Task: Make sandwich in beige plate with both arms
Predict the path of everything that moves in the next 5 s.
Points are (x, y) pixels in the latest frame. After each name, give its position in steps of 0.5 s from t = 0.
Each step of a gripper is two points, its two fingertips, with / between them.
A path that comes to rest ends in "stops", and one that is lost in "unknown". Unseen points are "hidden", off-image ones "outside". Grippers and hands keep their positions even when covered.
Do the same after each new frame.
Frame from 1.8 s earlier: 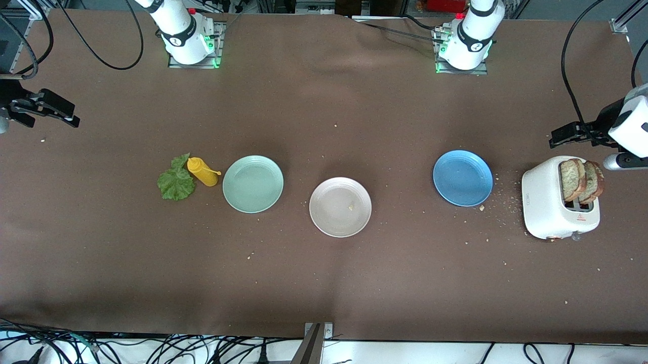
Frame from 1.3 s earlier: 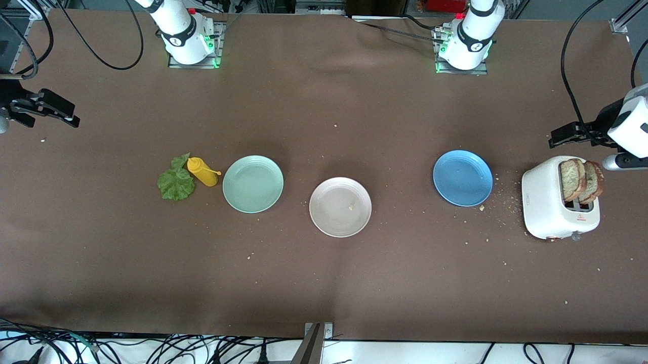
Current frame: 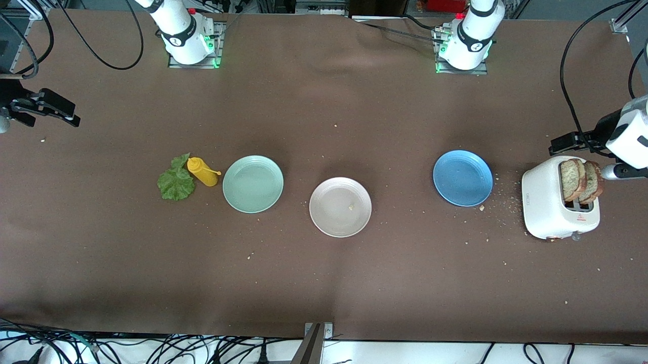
bread slice: (572, 180) (572, 180) (572, 180) (572, 180) (575, 179) (583, 178) (590, 176) (508, 183) (425, 191) (365, 196) (342, 198)
yellow mustard bottle: (202, 171) (202, 171) (202, 171) (202, 171) (202, 171) (202, 171) (202, 171) (202, 171) (202, 171) (195, 172) (177, 175)
robot's left gripper: (550, 152)/(588, 149) (552, 168)/(587, 167) (563, 167)/(596, 169) (556, 172)/(588, 174) (561, 172)/(574, 172) (572, 170)/(575, 171) (598, 161)/(601, 161) (525, 162)/(527, 162) (428, 179)/(429, 179) (369, 190)/(370, 190) (346, 189)/(348, 190)
robot's right gripper: (35, 123)/(76, 123) (39, 120)/(80, 121) (75, 126)/(113, 124) (79, 142)/(113, 134) (107, 169)/(127, 149) (131, 191)/(141, 162) (158, 193)/(160, 164) (185, 189)/(185, 162) (210, 184)/(209, 159) (211, 177)/(210, 166) (191, 176)/(190, 172)

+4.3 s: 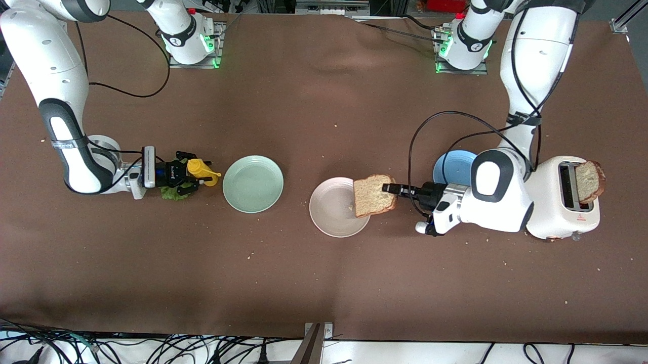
bread slice: (375, 195) (351, 197) (338, 199) (342, 203) stops
yellow mustard bottle: (202, 171) (184, 174) (174, 177) (183, 181) (206, 185) (235, 179) (266, 175) (288, 180) (295, 180) (291, 183) (278, 194)
robot's left gripper: (384, 187)/(385, 187) (353, 191)/(354, 191) (341, 191)/(343, 191) (343, 193)/(356, 195) (367, 205)/(386, 206) (431, 212)/(452, 212) (495, 205)/(521, 204) (528, 186)/(561, 187) (543, 178)/(579, 180) (551, 171)/(589, 171) (552, 169)/(589, 169)
robot's right gripper: (211, 179)/(210, 163) (201, 178)/(200, 170) (184, 176)/(183, 173) (186, 180)/(186, 177) (208, 183)/(208, 180) (241, 183)/(243, 180) (267, 186)/(268, 183) (287, 189)/(287, 187) (292, 191)/(292, 189) (288, 190)/(290, 188) (282, 194)/(283, 191)

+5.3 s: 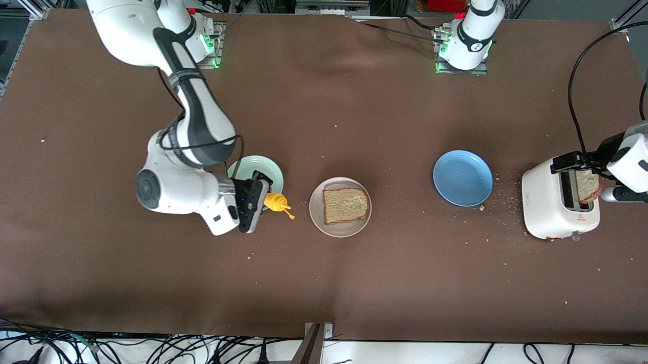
yellow mustard bottle: (271, 200) (224, 185) (200, 169) stops
robot's right gripper: (272, 199)/(273, 196) (236, 186)/(236, 182) (211, 168)/(210, 165) (214, 168)/(213, 165) (214, 179)/(209, 163) (178, 189)/(171, 161) (150, 198)/(152, 171) (156, 199)/(169, 178) (162, 188)/(179, 175) (172, 180)/(175, 178) (172, 179)/(173, 179)

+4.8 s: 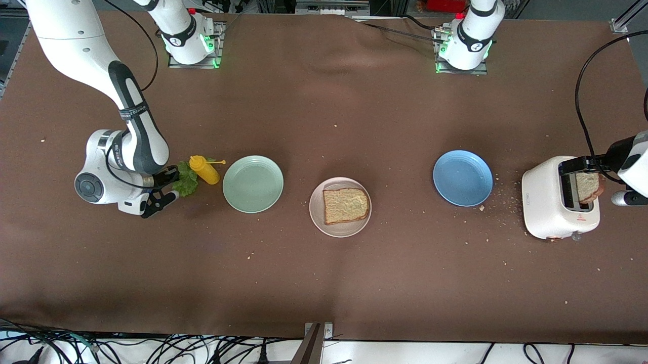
green lettuce leaf: (185, 178) (176, 182) (166, 182) (157, 179) (206, 181) (273, 199) (315, 207) (341, 202) (341, 206) stops
robot's left gripper: (560, 171)/(597, 169) (560, 171)/(596, 169) (560, 171)/(596, 169) (559, 171)/(596, 169) (559, 171)/(596, 169) (558, 171)/(595, 170) (557, 172)/(594, 170) (556, 172)/(592, 170) (557, 172)/(593, 170) (574, 174)/(610, 171) (590, 180)/(624, 178)
robot's right gripper: (173, 179)/(174, 178) (162, 182)/(163, 181) (141, 187)/(142, 187) (126, 180)/(127, 179) (180, 171)/(181, 170) (253, 194)/(254, 194) (327, 197)/(327, 197) (332, 192)/(333, 192) (315, 195)/(328, 195) (269, 201)/(299, 201) (190, 190)/(225, 193)

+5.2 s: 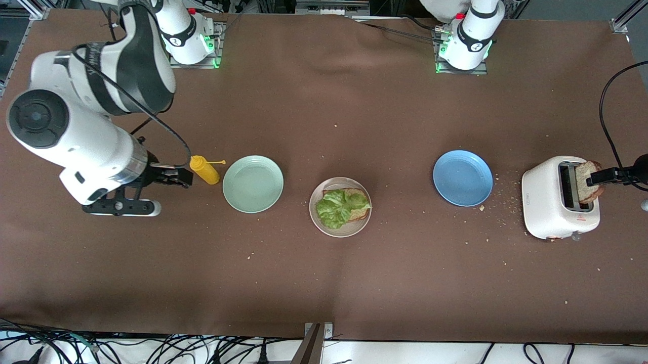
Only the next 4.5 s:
bread slice: (589, 182) (590, 182) (591, 181) (582, 180) (559, 179) (531, 179) (444, 188) (388, 198) (362, 193) (342, 190)
robot's left gripper: (589, 183)/(623, 182) (583, 185)/(614, 183) (584, 179)/(600, 179) (595, 176)/(598, 176) (621, 165)/(624, 165) (538, 171)/(540, 172) (452, 181)/(454, 182) (394, 193)/(395, 193) (364, 185)/(366, 185) (343, 187)/(344, 187)
robot's right gripper: (146, 182)/(184, 184) (118, 165)/(157, 167) (68, 142)/(105, 147) (63, 120)/(102, 124) (60, 130)/(99, 135) stops

